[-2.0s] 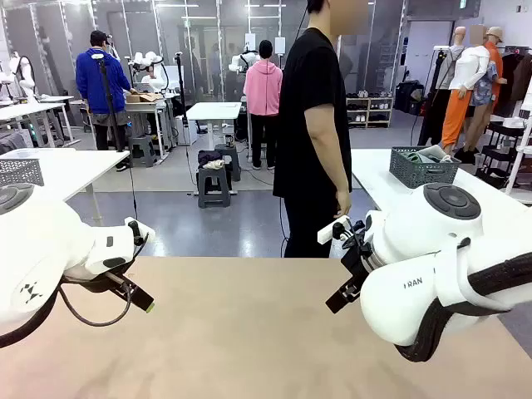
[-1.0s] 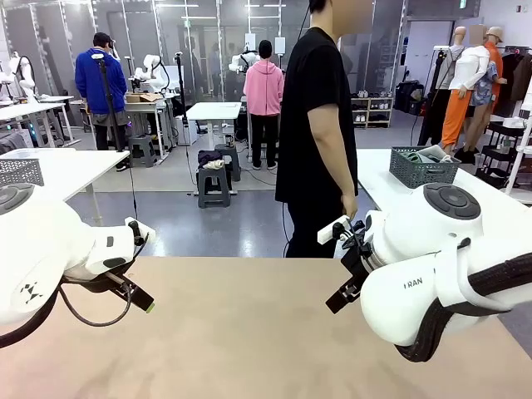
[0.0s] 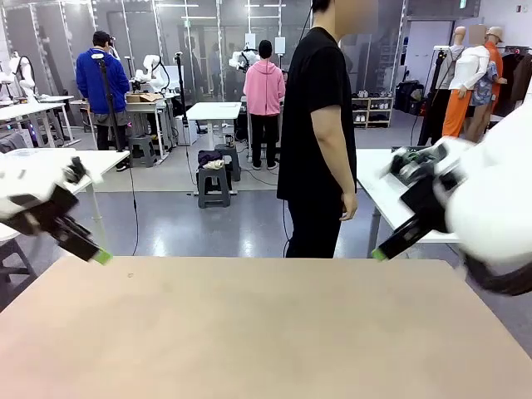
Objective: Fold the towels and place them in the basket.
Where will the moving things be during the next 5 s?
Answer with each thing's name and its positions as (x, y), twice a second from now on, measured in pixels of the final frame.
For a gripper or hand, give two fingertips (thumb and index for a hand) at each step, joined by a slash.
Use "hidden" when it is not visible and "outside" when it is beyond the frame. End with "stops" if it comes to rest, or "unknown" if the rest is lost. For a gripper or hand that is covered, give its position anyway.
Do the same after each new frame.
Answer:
dark gray perforated basket: (424, 168) (424, 168) (424, 168) (424, 168) (424, 168) (424, 168) (424, 168) (424, 168) (419, 168) (395, 168) (413, 126)
light blue towel: (426, 159) (426, 159) (426, 159) (426, 159) (426, 159) (426, 159) (426, 159) (426, 159) (422, 159) (397, 159) (406, 116)
green towel: (418, 163) (418, 163) (418, 163) (418, 163) (418, 163) (418, 163) (418, 163) (418, 163) (414, 163) (392, 164) (409, 124)
green towel: (418, 163) (418, 163) (418, 163) (418, 163) (418, 163) (418, 163) (418, 163) (418, 163) (414, 163) (392, 164) (409, 124)
light gray towel: (432, 155) (432, 155) (432, 155) (432, 155) (432, 155) (432, 155) (432, 155) (432, 155) (428, 155) (404, 155) (407, 112)
hand on the left: (352, 214)/(341, 220) (352, 214)/(340, 220) (350, 214)/(338, 219) (346, 212)/(334, 216) (340, 208)/(328, 212) (340, 204)/(327, 208) (344, 204)/(332, 207) (382, 172)/(373, 182) (436, 161)/(433, 172) (415, 158)/(412, 171) (416, 114)/(421, 125)
hand on the right: outside outside outside outside outside outside outside outside (397, 145)/(404, 149) (378, 148)/(384, 152) (392, 108)/(398, 113)
robot's left gripper: (106, 259)/(88, 236) (35, 210)/(28, 182) (14, 207)/(11, 176) (12, 202)/(9, 172) outside outside outside outside outside stops
robot's right gripper: (403, 235)/(376, 256) (466, 173)/(438, 194) (474, 172)/(447, 193) (477, 167)/(451, 188) outside/(512, 124) outside outside outside outside stops

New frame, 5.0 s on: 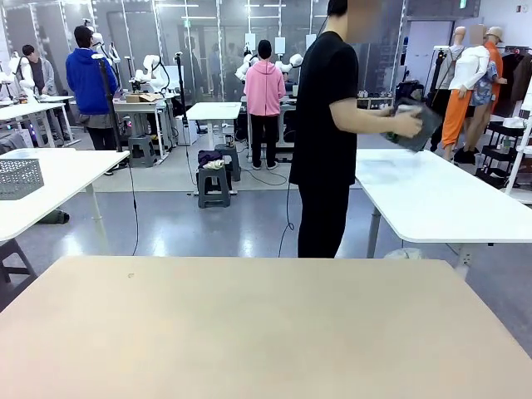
dark gray perforated basket: (413, 126) (421, 99) (426, 80) (425, 100) (407, 129) (441, 160) (480, 189) (488, 200) stops
light blue towel: (406, 116) (399, 111) (374, 147) (366, 156) (364, 156) (363, 156) (363, 156) hidden hidden (363, 156) (369, 141)
green towel: (409, 124) (411, 108) (389, 143) (383, 154) stops
green towel: (409, 124) (411, 108) (394, 142) (390, 151) stops
light gray towel: (407, 112) (400, 121) (392, 154) (391, 162) stops
hand on the left: (416, 114)/(421, 125) (425, 84)/(432, 96) (430, 63)/(438, 73) (426, 83)/(432, 96) (407, 117)/(410, 131) (370, 168)/(367, 178) (334, 212)/(325, 219) (314, 216)/(303, 222) (357, 224)/(341, 229) (346, 238)/(338, 249) (344, 226)/(334, 236)
hand on the right: (392, 108)/(398, 113) (396, 91)/(402, 91) (399, 75)/(408, 75) (400, 87)/(408, 89) (400, 109)/(406, 111) (428, 139)/(435, 139) (458, 167)/(467, 163) (466, 172)/(479, 170) (412, 165)/(413, 174) (375, 154)/(373, 161) (377, 131)/(377, 137)

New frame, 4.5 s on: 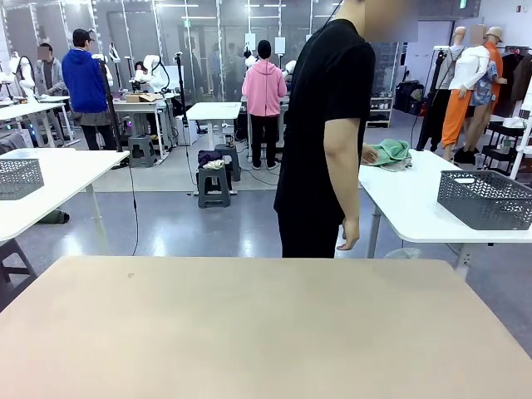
light blue towel: (363, 156) (369, 141) (374, 126) (379, 111) (353, 132) (276, 202) (234, 207) (245, 216) (248, 222) (234, 316) (234, 331)
hand on the left: (346, 238)/(338, 249) (344, 226)/(334, 236) (342, 215)/(330, 223) (340, 204)/(327, 210) (319, 175)/(312, 186) (277, 155)/(275, 170) (233, 175)/(230, 191) (210, 175)/(207, 189) (175, 136)/(170, 152) (187, 249)/(181, 261) (196, 273)/(192, 282)
hand on the right: (375, 154)/(373, 161) (377, 131)/(377, 137) (379, 107)/(380, 114) (382, 84)/(384, 90) (342, 91)/(348, 92) (280, 143)/(282, 150) (252, 159)/(249, 165) (285, 169)/(282, 177) (314, 136)/(313, 145) (301, 258)/(304, 271) (299, 284)/(306, 294)

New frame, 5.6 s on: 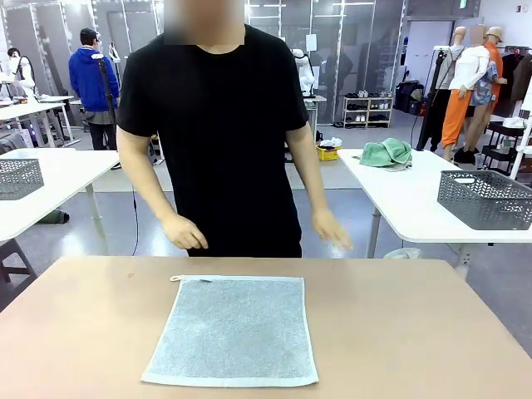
green towel: (387, 153) (387, 153) (387, 153) hidden hidden hidden hidden hidden (382, 154) (381, 160) (379, 166)
green towel: (392, 151) (392, 151) (392, 151) hidden hidden hidden hidden hidden (417, 160) stops
hand on the left: (201, 238)/(206, 248) (214, 253)/(212, 262) (279, 252)/(265, 260) outside outside outside (382, 146)/(387, 154) outside (392, 147)/(390, 158) (398, 135)/(396, 145) (400, 134)/(397, 146)
hand on the right: (335, 242)/(350, 249) (322, 220)/(330, 229) (326, 209)/(327, 217) outside outside outside (370, 139)/(376, 144) outside (385, 133)/(392, 138) (387, 128)/(394, 133) (389, 121)/(395, 127)
robot's left gripper: outside outside outside (41, 251)/(68, 218) (72, 308)/(95, 269) (76, 310)/(98, 271) (80, 314)/(103, 275) (123, 358)/(143, 316) (142, 382)/(157, 341) (134, 389)/(148, 349) (133, 397)/(150, 358)
robot's right gripper: outside outside (456, 112)/(478, 131) (363, 210)/(370, 246) (338, 267)/(340, 305) (336, 268)/(338, 305) (333, 271)/(335, 309) (321, 315)/(323, 357) (314, 344)/(315, 389) (313, 359)/outside (316, 371)/outside

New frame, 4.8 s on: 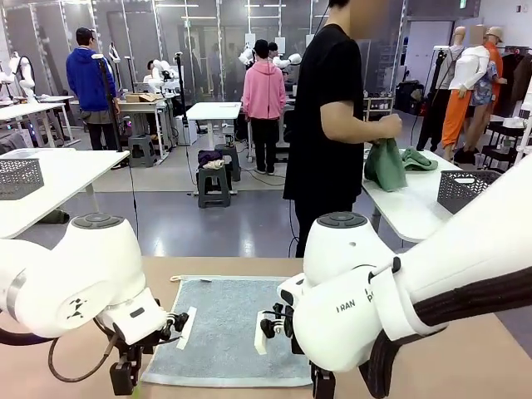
green towel: (385, 163) (370, 171) (373, 171) (387, 169) (399, 177) (406, 183) (397, 184) stops
hand on the left: (400, 121)/(398, 133) (401, 154)/(396, 166) (402, 165)/(394, 177) (416, 145)/(411, 157) (407, 165)/(400, 177) (394, 181)/(387, 194) (388, 178)/(379, 190) (415, 169)/(407, 181) (426, 178)/(419, 187) (417, 186)/(412, 195) (412, 190)/(407, 199)
hand on the right: (389, 121)/(395, 127) outside outside (391, 126)/(398, 131) (379, 144)/(385, 150) (368, 160)/(373, 168) (362, 170)/(367, 177) outside (369, 158)/(375, 163) outside outside
robot's left gripper: (133, 395)/(148, 355) outside/(151, 359) outside/(151, 359) outside/(155, 360) outside/(156, 361) outside/(156, 366) (149, 391)/(156, 373) (155, 379)/(156, 376) (157, 373)/(158, 372) stops
robot's right gripper: (315, 369)/outside (314, 370)/outside (314, 370)/outside (313, 371)/outside (309, 372)/outside (309, 373)/outside (307, 382)/outside (307, 386)/(307, 391) (306, 381)/(306, 381) stops

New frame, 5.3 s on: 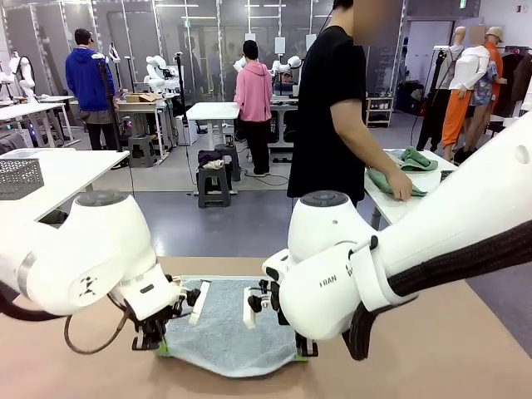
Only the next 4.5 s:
light blue towel: (235, 325) (235, 314) (235, 309) (235, 308) (237, 306) (238, 303) (238, 300) (238, 297) (238, 295) (238, 292)
green towel: (396, 184) hidden hidden hidden hidden hidden hidden (415, 204) (426, 212) (429, 214)
hand on the left: (410, 190)/(405, 200) (404, 165)/(399, 176) (391, 164)/(389, 175) (381, 169)/(382, 180) (376, 166)/(379, 177) (360, 175)/(362, 186) (339, 194)/(336, 206) (316, 212)/(308, 223) (311, 216)/(300, 226) (326, 213)/(316, 223)
hand on the right: outside (372, 162)/(377, 168) outside outside outside outside outside (398, 186)/(408, 194) (401, 183)/(410, 193) (379, 164)/(386, 171)
robot's left gripper: (161, 351)/(162, 350) (163, 310)/(164, 309) (169, 294)/(170, 293) (170, 297)/(170, 296) (178, 288)/(178, 287) (183, 274)/(184, 273) (180, 273)/(181, 272) (183, 272)/(183, 271) (187, 268)/(187, 267) (185, 267)/(185, 266)
robot's right gripper: (301, 362)/(301, 362) (295, 319)/(295, 320) (289, 299)/(289, 299) (287, 298)/(287, 299) (293, 294)/(293, 295) (301, 278)/(301, 279) (297, 275)/(297, 275) (295, 274)/(295, 274) (297, 274)/(297, 274) (298, 270)/(298, 270)

